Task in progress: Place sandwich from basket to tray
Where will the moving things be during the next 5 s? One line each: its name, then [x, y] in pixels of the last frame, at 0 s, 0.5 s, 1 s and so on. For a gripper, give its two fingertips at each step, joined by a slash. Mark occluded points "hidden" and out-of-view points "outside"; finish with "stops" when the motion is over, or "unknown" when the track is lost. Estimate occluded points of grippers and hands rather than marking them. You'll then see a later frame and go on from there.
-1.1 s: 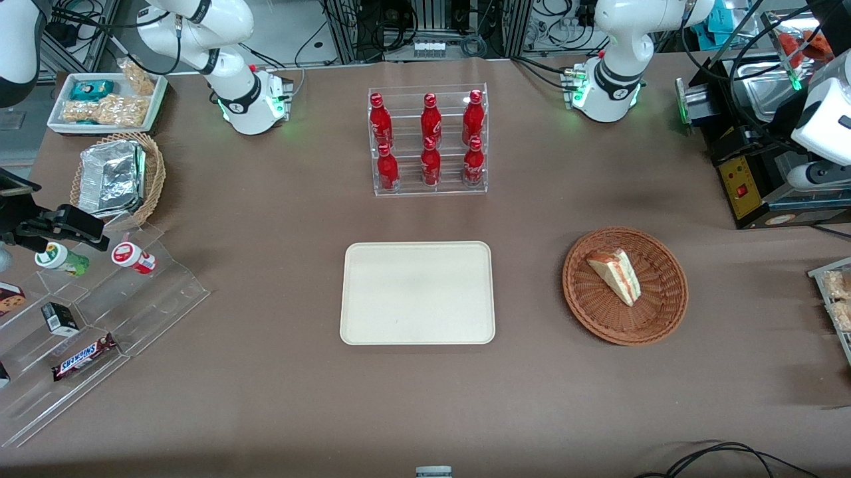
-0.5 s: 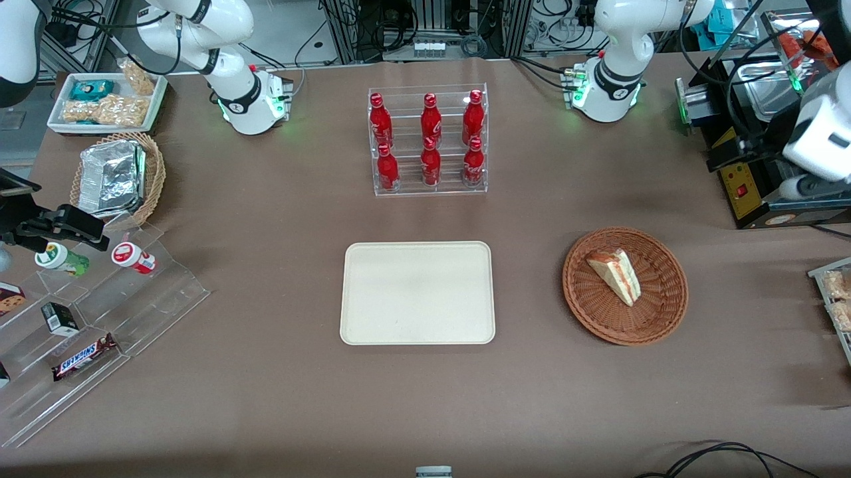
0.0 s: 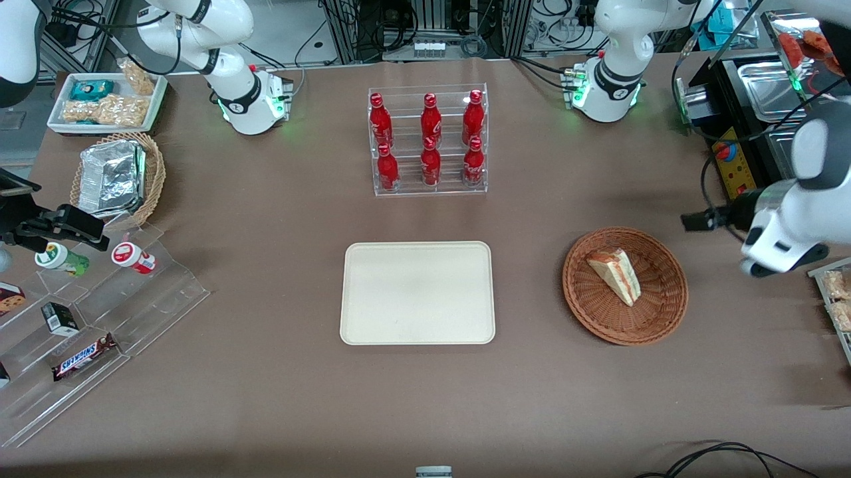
wrapped triangular sandwich: [616, 275] [616, 275] [616, 275] [616, 275] [616, 275] [616, 275] [616, 277] [604, 267] [532, 271] [474, 277] [442, 278]
gripper: [685, 220]/[727, 206] [652, 253]/[685, 234] [645, 261]/[674, 238] [612, 276]/[637, 250] [608, 284]/[632, 259] [602, 287]/[625, 262] [608, 281]/[618, 270] [624, 266]/[628, 262] [520, 254]/[526, 252] [440, 267]/[449, 264] [425, 270]/[437, 267]

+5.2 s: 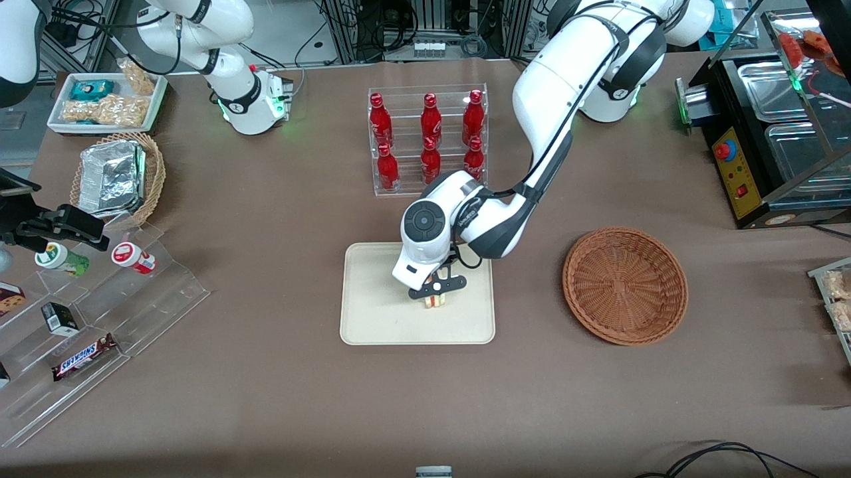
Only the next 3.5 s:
gripper: [423, 271]/[439, 267] [418, 277]/[454, 268] [528, 227]/[574, 221] [690, 184]/[741, 176] [726, 182]/[776, 170] [718, 170]/[767, 159] [718, 141]/[772, 132] [714, 141]/[768, 134]

